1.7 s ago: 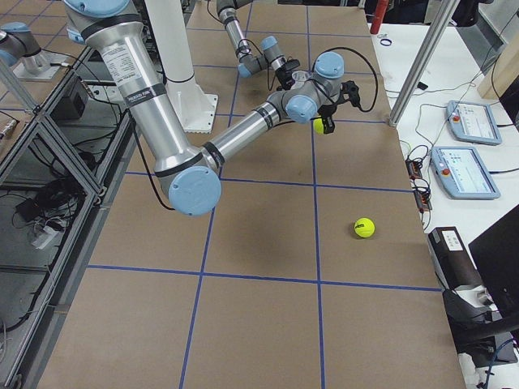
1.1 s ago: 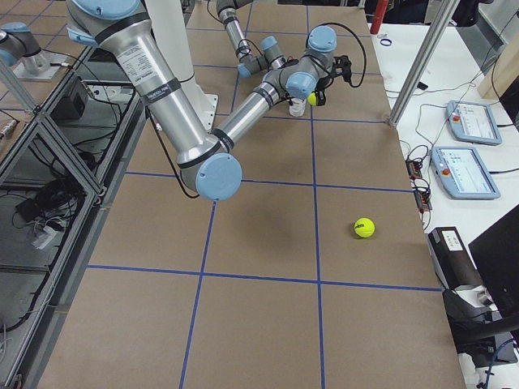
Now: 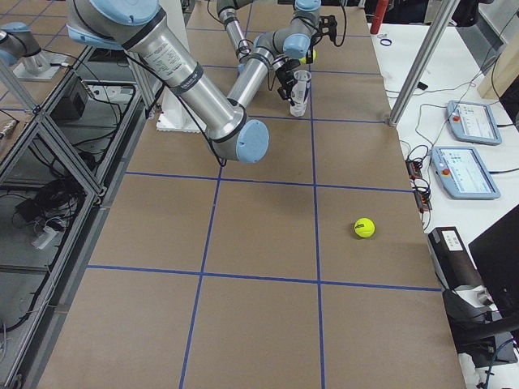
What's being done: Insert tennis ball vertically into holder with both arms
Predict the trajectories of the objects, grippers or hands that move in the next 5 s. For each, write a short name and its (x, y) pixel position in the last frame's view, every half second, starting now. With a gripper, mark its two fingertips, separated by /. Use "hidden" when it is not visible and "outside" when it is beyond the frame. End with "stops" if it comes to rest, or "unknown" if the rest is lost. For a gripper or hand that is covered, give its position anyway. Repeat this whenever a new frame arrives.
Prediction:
yellow tennis ball: (308, 56) (309, 57) (310, 59) (309, 62) (308, 66) (305, 79) (301, 95) (298, 108) stops
robot's right gripper: (307, 49)/(309, 63) (307, 52)/(309, 66) (311, 54)/(312, 67) (310, 58)/(311, 71) (309, 61)/(310, 74) stops

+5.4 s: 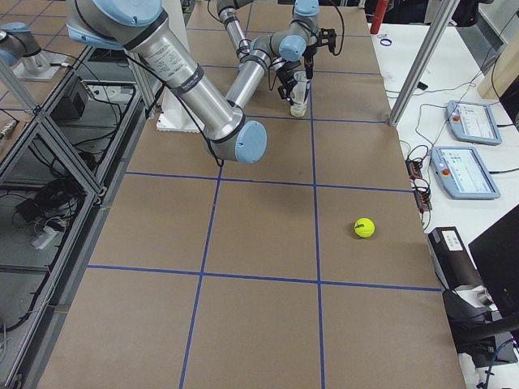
yellow tennis ball with black logo: (364, 228) (364, 228) (364, 228) (364, 228) (364, 228) (364, 228) (364, 228) (366, 198) (368, 161) (370, 123) (351, 95)
robot's right gripper: (317, 80)/(320, 97) (346, 130)/(354, 146) (364, 184)/(374, 203) (360, 207)/(371, 226) (357, 217)/(367, 235) (357, 218)/(368, 236) (358, 220)/(369, 237) (362, 220)/(370, 233) (382, 186)/(391, 198) (370, 119)/(374, 131) (343, 79)/(344, 92)

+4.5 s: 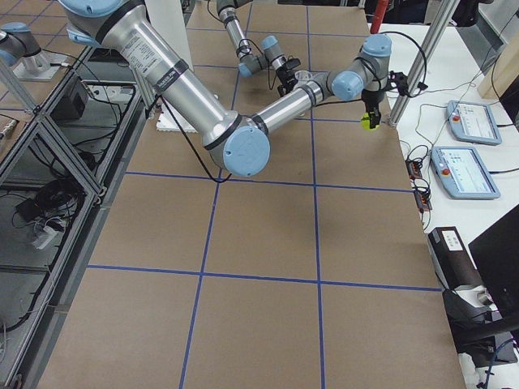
yellow tennis ball with black logo: (370, 122) (350, 93) (332, 72) (319, 67) (309, 67) (306, 77) (302, 87) (300, 95) (300, 95) (300, 95) hidden
robot's left gripper: (306, 98)/(292, 105) (305, 98)/(291, 105) (305, 99)/(291, 106) (305, 99)/(291, 106) (305, 99)/(291, 106) (305, 99)/(291, 106) (305, 99)/(291, 106) (305, 98)/(292, 105) (303, 94)/(290, 101) (301, 79)/(287, 85) (315, 56)/(303, 63)
robot's right gripper: (369, 116)/(373, 129) (342, 77)/(343, 90) (331, 61)/(331, 74) (318, 57)/(318, 69) (308, 59)/(309, 71) (305, 61)/(305, 73) (304, 59)/(305, 75) (304, 57)/(304, 73) (305, 55)/(305, 72) (310, 51)/(309, 69) (319, 76)/(318, 94)

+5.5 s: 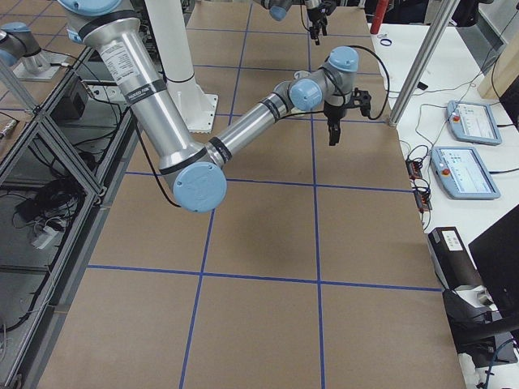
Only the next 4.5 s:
robot's left gripper: (324, 37)/(317, 46) (323, 17)/(319, 26) outside/(315, 4) outside/(307, 1) outside/(297, 1) stops
robot's right gripper: (330, 125)/(332, 144) (337, 180)/(345, 201) (331, 208)/(340, 232) (306, 237)/(310, 264) (299, 249)/(300, 277) (296, 253)/(297, 282) (292, 255)/(291, 284) (293, 250)/(292, 280) stops

